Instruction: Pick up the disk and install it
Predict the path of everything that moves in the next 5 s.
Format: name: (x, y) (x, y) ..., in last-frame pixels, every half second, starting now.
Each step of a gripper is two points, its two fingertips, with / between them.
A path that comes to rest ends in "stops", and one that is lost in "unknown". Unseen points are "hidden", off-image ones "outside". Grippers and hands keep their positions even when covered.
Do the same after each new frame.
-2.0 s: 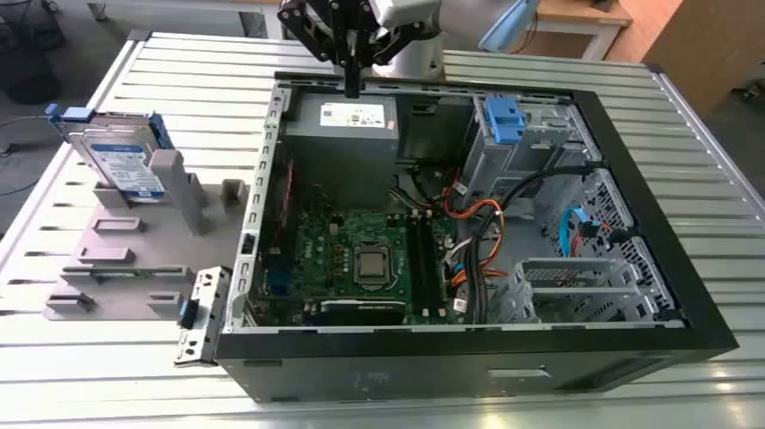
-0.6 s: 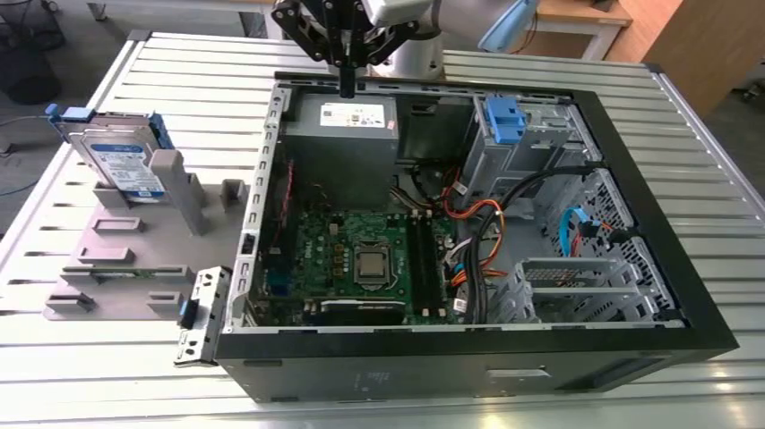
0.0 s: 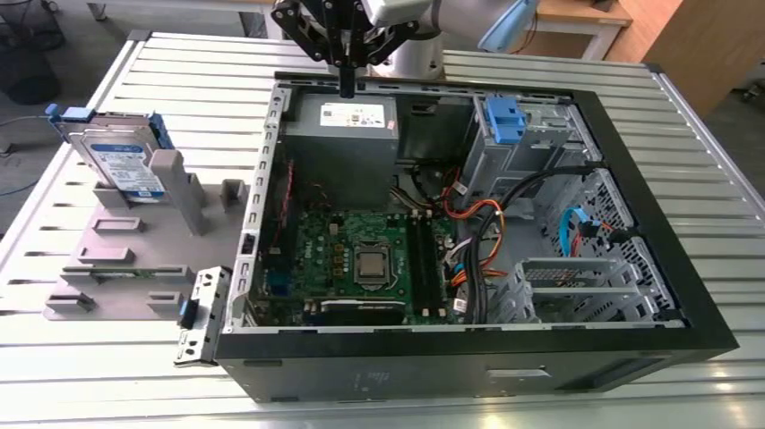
gripper: (350, 94)/(350, 94) (349, 94)/(348, 94) (344, 94)/(343, 94) (340, 94)/(339, 94) (333, 93)/(332, 93) (332, 93)/(332, 93) (332, 93)/(331, 93) (332, 93)/(331, 93) (329, 93)/(328, 93) (322, 93)/(322, 93) (314, 93)/(314, 93)

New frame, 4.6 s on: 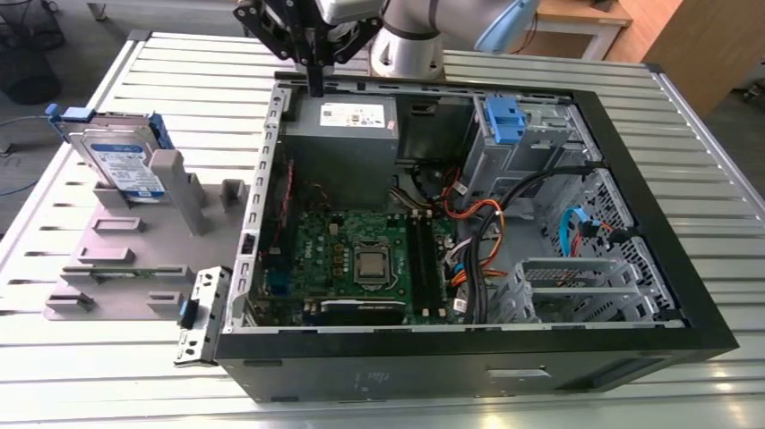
gripper: (321, 93)/(320, 93) (314, 93)/(313, 93) (312, 93)/(311, 93) (312, 93)/(311, 93) (312, 93)/(311, 93) (308, 93)/(308, 93) (300, 92)/(299, 92) (291, 92)/(291, 92) (284, 92)/(283, 92) (276, 92)/(275, 92) (273, 92)/(272, 92)

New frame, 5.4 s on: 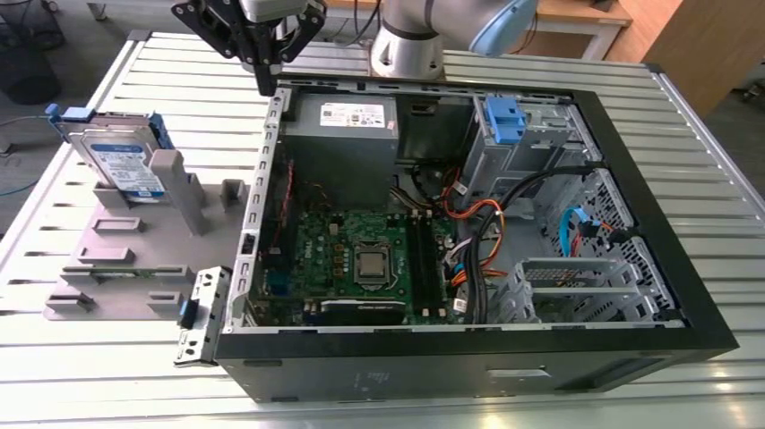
gripper: (273, 92)/(272, 92) (270, 92)/(270, 92) (265, 92)/(265, 92) (260, 92)/(260, 92) (259, 92)/(258, 92) (258, 92)/(257, 92) (255, 92)/(254, 92) (252, 93)/(252, 93) (250, 95)/(249, 95) (244, 98)/(243, 98) (241, 98)/(240, 98)

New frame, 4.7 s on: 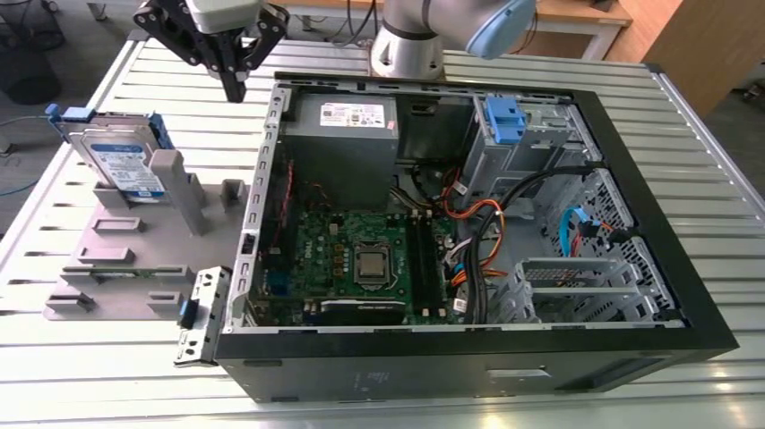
gripper: (242, 98)/(241, 98) (241, 98)/(240, 98) (241, 98)/(240, 98) (239, 99)/(238, 99) (231, 99)/(231, 99) (222, 99)/(221, 99) (211, 99)/(210, 99) (201, 99)/(200, 99) (192, 99)/(191, 99) stops

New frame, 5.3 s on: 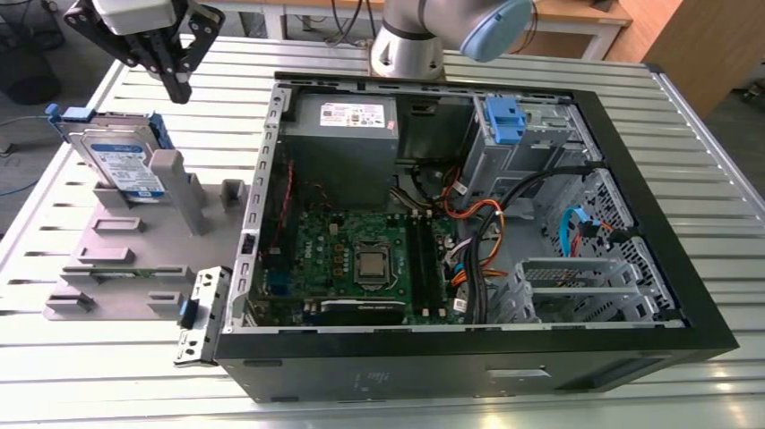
gripper: (187, 99)/(186, 99) (182, 100)/(182, 100) (177, 100)/(177, 100) (175, 100)/(174, 100) (174, 100)/(173, 100) (174, 100)/(173, 100) (168, 100)/(167, 100) (158, 102)/(158, 102) (147, 104)/(147, 104) (137, 105)/(137, 105) (129, 107)/(128, 107)

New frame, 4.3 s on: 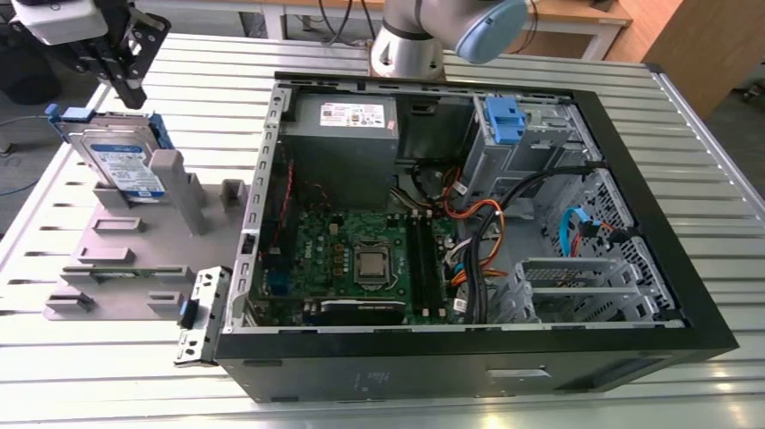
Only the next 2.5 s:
gripper: (141, 105)/(140, 105) (133, 106)/(132, 106) (123, 108)/(122, 108) (116, 111)/(116, 111) (114, 113)/(113, 113) (109, 114)/(109, 114)

